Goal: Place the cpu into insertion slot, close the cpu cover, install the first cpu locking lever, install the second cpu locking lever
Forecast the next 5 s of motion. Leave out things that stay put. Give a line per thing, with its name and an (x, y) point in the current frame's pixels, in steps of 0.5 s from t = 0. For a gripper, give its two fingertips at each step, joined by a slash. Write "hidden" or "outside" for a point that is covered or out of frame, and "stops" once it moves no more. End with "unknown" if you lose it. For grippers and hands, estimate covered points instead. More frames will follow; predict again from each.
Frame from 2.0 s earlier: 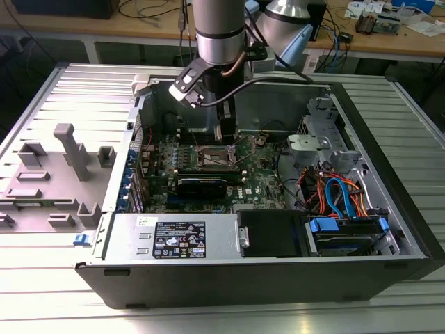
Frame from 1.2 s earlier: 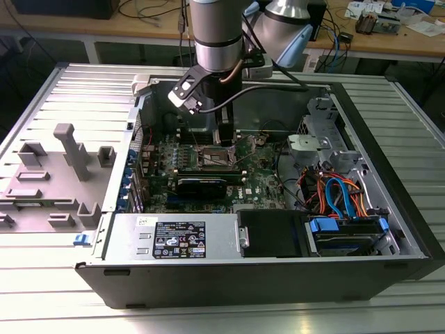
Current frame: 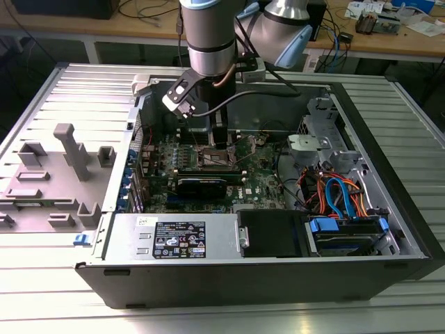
silver square CPU: (220, 143) (220, 143) (219, 144) (219, 146) (218, 148) (217, 150) (216, 152) (216, 154) stops
gripper: (221, 148)/(220, 133) (221, 148)/(219, 133) (221, 148)/(219, 134) (221, 151)/(219, 136) (219, 155)/(218, 141) (218, 159)/(217, 145) (217, 160)/(216, 146) (216, 162)/(216, 147) stops

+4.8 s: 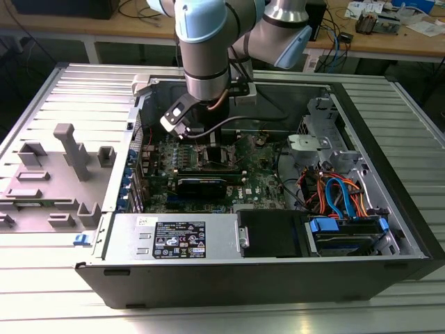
gripper: (216, 165)/(215, 151) (216, 165)/(215, 151) (216, 165)/(215, 151) (216, 165)/(215, 151) (216, 166)/(215, 150) (216, 166)/(215, 149) (217, 163)/(216, 147) (218, 159)/(217, 146) (218, 155)/(217, 151) stops

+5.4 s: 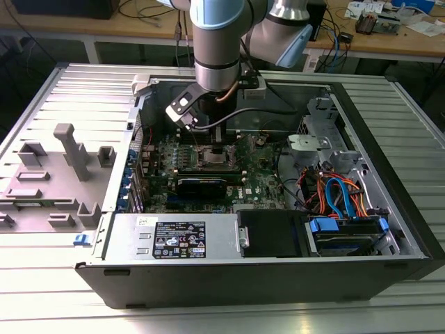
gripper: (218, 153)/(218, 153) (218, 153)/(218, 152) (218, 150)/(218, 150) (218, 145)/(218, 145) (218, 141)/(218, 140) (219, 138)/(219, 138) (219, 137)/(219, 136) (219, 136)/(219, 136) (219, 136)/(219, 136) (214, 136)/(214, 136) (214, 136)/(214, 136)

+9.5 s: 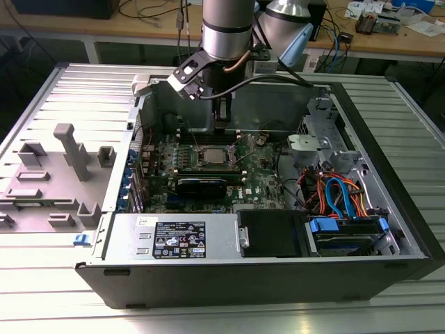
gripper: (219, 134)/(219, 134) (221, 134)/(221, 134) (227, 134)/(227, 134) (231, 134)/(231, 134) (234, 134)/(234, 134) (234, 134)/(234, 134) (235, 134)/(235, 134) (237, 134)/(237, 134) (239, 134)/(239, 134) stops

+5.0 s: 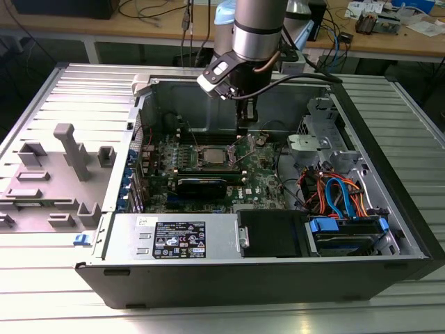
gripper: (241, 134)/(241, 134) (242, 134)/(242, 134) (243, 134)/(243, 134) (244, 134)/(244, 134) (245, 134)/(245, 134) (247, 134)/(247, 134) (249, 134)/(249, 134) (253, 134)/(253, 134) (255, 134)/(255, 133) (257, 134)/(257, 133) (259, 134)/(259, 133)

